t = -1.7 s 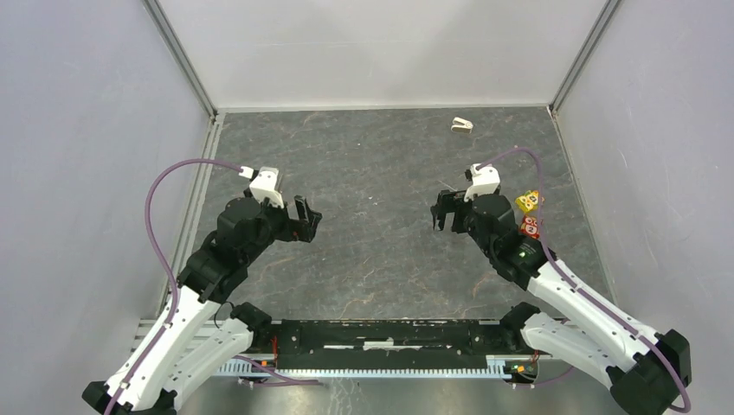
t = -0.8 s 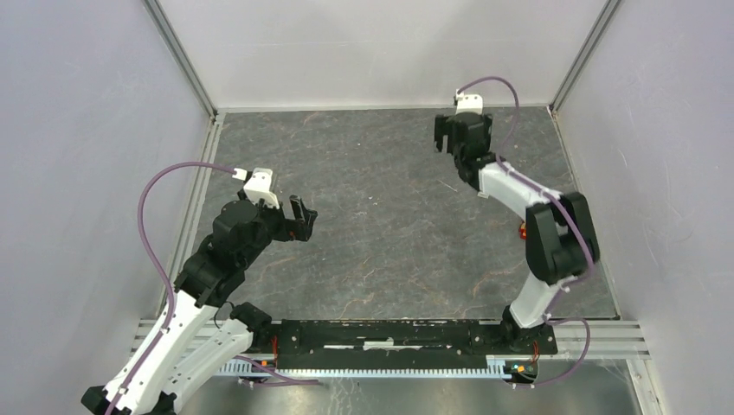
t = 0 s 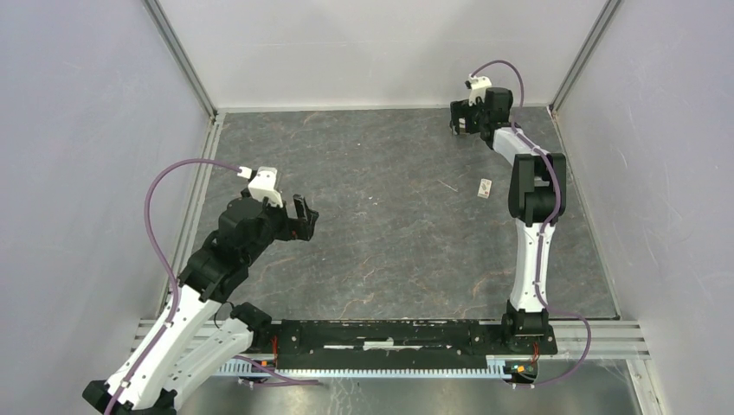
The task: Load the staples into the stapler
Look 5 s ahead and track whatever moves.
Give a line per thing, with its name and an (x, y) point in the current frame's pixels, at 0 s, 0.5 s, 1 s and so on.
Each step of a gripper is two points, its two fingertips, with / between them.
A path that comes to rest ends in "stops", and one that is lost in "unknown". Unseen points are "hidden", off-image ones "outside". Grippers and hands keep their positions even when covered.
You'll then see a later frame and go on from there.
white mini stapler: (462, 125) (455, 127) (448, 129) (436, 136) (418, 172) (403, 218) (393, 222) (389, 223) (389, 223) (389, 225) (385, 234)
robot's left gripper: (284, 208)/(316, 212) (283, 208)/(315, 211) (283, 208)/(315, 212) (283, 208)/(315, 211) (285, 209)/(317, 212) (339, 213)/(360, 210) (369, 221)/(386, 217) (379, 226)/(386, 224) (380, 225)/(385, 224) (378, 223)/(383, 223) (377, 234)/(380, 239)
robot's right gripper: (453, 124)/(477, 118) (446, 131)/(468, 124) (443, 137)/(456, 130) (439, 139)/(446, 135) (421, 178)/(429, 173) (402, 229)/(409, 223) (390, 231)/(397, 226) (387, 233)/(394, 227) (386, 232)/(394, 227) (381, 242)/(400, 225) (388, 231)/(396, 213)

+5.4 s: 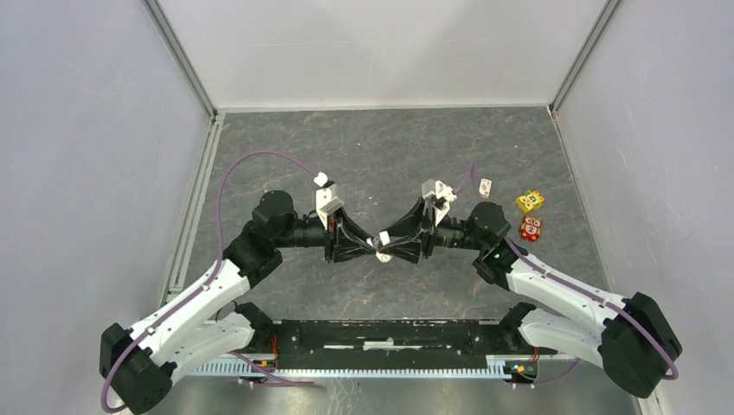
white mini stapler: (381, 246) (383, 244) (384, 235) (380, 227) (381, 223) (382, 222) (384, 226) (389, 226) (383, 233) (377, 242) (376, 241)
robot's left gripper: (375, 242)/(376, 250) (371, 231)/(376, 251) (367, 225)/(376, 231) (360, 215)/(370, 216) (364, 220)/(372, 220) (367, 220)/(374, 220) (369, 225)/(371, 224) (362, 235)/(369, 233) (348, 214)/(359, 236) (362, 220)/(368, 250) (374, 228)/(376, 256)
robot's right gripper: (380, 247)/(381, 233) (380, 247)/(379, 240) (388, 224)/(391, 217) (379, 225)/(382, 217) (378, 223)/(382, 216) (378, 223)/(382, 216) (381, 226)/(385, 219) (386, 222)/(390, 215) (381, 226)/(384, 218) (373, 236)/(375, 229) (370, 237)/(371, 229)

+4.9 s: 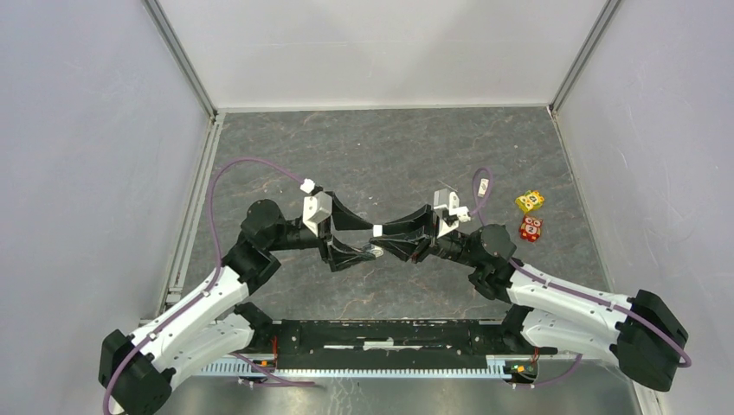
white mini stapler: (376, 241) (375, 242) (367, 210) (362, 194) stops
beige and brown mini stapler: hidden hidden hidden hidden hidden hidden (272, 220) (272, 220) (272, 220) (275, 218) (290, 203)
robot's left gripper: (373, 227)/(375, 255) (378, 240)/(378, 246) (370, 214)/(374, 218) (357, 185)/(363, 185) (358, 196)/(364, 195) (349, 199)/(369, 195) (306, 189)/(328, 182) (266, 206)/(286, 200) (264, 215)/(280, 211) (270, 214)/(275, 213) (286, 200)/(289, 200)
robot's right gripper: (370, 237)/(372, 229) (370, 235)/(371, 228) (391, 219)/(413, 197) (420, 213)/(450, 202) (433, 210)/(466, 201) (433, 211)/(466, 202) (432, 212)/(464, 202) (431, 210)/(463, 200) (432, 211)/(464, 200) (434, 210)/(466, 200) (423, 217)/(454, 204)

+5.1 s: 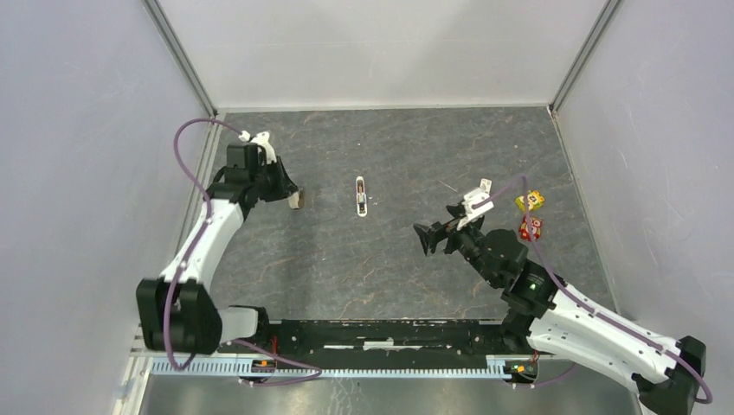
beige and brown mini stapler: (295, 198) (360, 228) (364, 239) (367, 244) (365, 239) (362, 234) (358, 226) (353, 213) (357, 225) (363, 232) (374, 220)
robot's left gripper: (292, 189)/(296, 189) (357, 216)/(359, 218) (368, 235)/(369, 238) (369, 237)/(370, 240) (361, 224)/(362, 227) (356, 218)/(357, 220) (351, 211)/(352, 212) (343, 197)/(345, 198) (355, 219)/(356, 221) (357, 220)/(358, 223) (328, 194)/(347, 210)
robot's right gripper: (415, 223)/(444, 207) (386, 241)/(397, 220) (377, 249)/(379, 236) (372, 249)/(372, 243) (372, 243)/(372, 236) (372, 241)/(372, 236) (372, 244)/(373, 237) (377, 267)/(378, 248) (361, 253)/(363, 229) (355, 247)/(355, 241) (369, 231)/(373, 226)

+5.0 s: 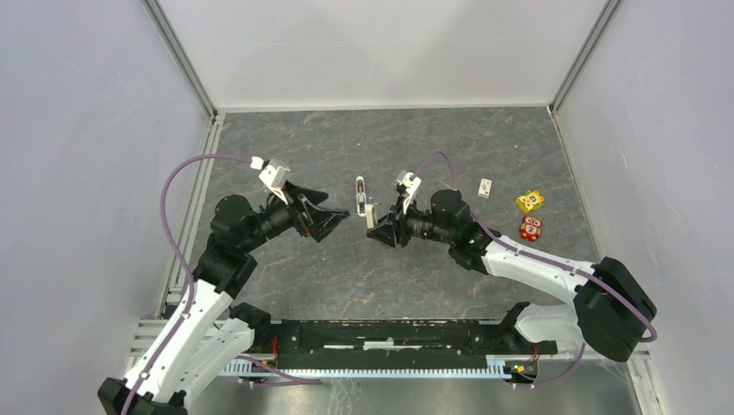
beige and brown mini stapler: (374, 220) hidden hidden hidden (409, 218) stops
robot's left gripper: (328, 194)/(347, 210) (290, 196)/(319, 203) (287, 199)/(317, 206) (286, 199)/(316, 206) (285, 198)/(315, 205) (284, 199)/(314, 206) (284, 199)/(314, 206) (284, 199)/(314, 206) (284, 199)/(314, 206) (284, 199)/(314, 207) (289, 203)/(319, 208)
robot's right gripper: (369, 232)/(372, 226) (398, 219)/(404, 216) (405, 220)/(412, 217) (403, 211)/(423, 205) (456, 193)/(482, 192) (468, 193)/(492, 195) (473, 192)/(490, 194) (476, 188)/(489, 190) (479, 187)/(489, 188) (479, 191)/(487, 192) (454, 211)/(462, 209)

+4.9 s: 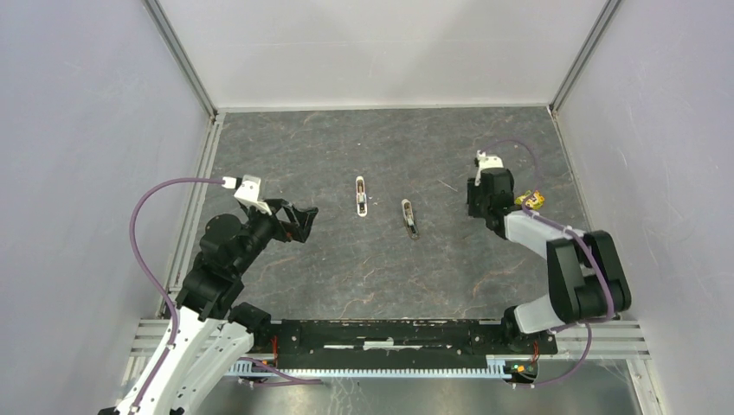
small white staple box: hidden (415, 241) hidden (393, 272) stops
robot's left gripper: (285, 200)/(315, 207) (303, 221)/(328, 218) (322, 247)/(336, 239) (340, 255)/(351, 251) (356, 264)/(364, 262) (358, 261)/(367, 260) (358, 235)/(370, 240) (368, 236)/(375, 258) (384, 261)/(379, 286) (388, 262)/(383, 285) (393, 262)/(388, 283)
robot's right gripper: (468, 204)/(476, 204) (414, 246)/(421, 240) (393, 278)/(397, 262) (392, 265)/(401, 258) (400, 267)/(407, 265) (401, 270)/(408, 268) (400, 269)/(405, 268) (420, 251)/(428, 250) (427, 250)/(435, 248) (429, 255)/(437, 254) (430, 255)/(438, 254)

